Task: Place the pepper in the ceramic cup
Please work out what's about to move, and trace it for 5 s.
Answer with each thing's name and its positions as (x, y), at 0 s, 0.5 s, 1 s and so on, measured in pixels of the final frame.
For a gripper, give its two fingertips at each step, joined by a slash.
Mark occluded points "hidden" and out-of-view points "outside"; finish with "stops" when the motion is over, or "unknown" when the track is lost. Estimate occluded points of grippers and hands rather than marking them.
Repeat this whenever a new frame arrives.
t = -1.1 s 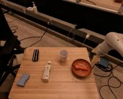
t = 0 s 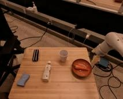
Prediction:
orange-red pepper: (81, 68) (81, 68) (81, 68) (81, 68) (81, 68) (81, 68) (81, 68) (81, 68) (81, 69) (81, 64) (78, 54)
robot's right gripper: (92, 64)/(93, 53) (92, 64)/(93, 53) (92, 64)/(93, 53) (93, 63)/(91, 52) (87, 67)/(85, 55) (84, 70)/(82, 59) (82, 72)/(81, 62) (81, 72)/(81, 66) (81, 68)/(81, 67) (81, 65)/(81, 64) (81, 53)/(81, 52)

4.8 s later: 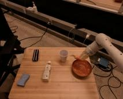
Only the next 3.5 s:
orange-red pepper: (80, 58) (75, 48) (73, 41) (71, 40) (64, 42) (60, 46) (61, 48) (62, 48)
robot's right gripper: (81, 58)/(81, 57) (79, 46)/(79, 45) (75, 42)/(76, 41) (73, 41)/(74, 40) (67, 43)/(67, 42) (63, 47)/(64, 46) (62, 49)/(64, 46) (62, 51)/(67, 45)

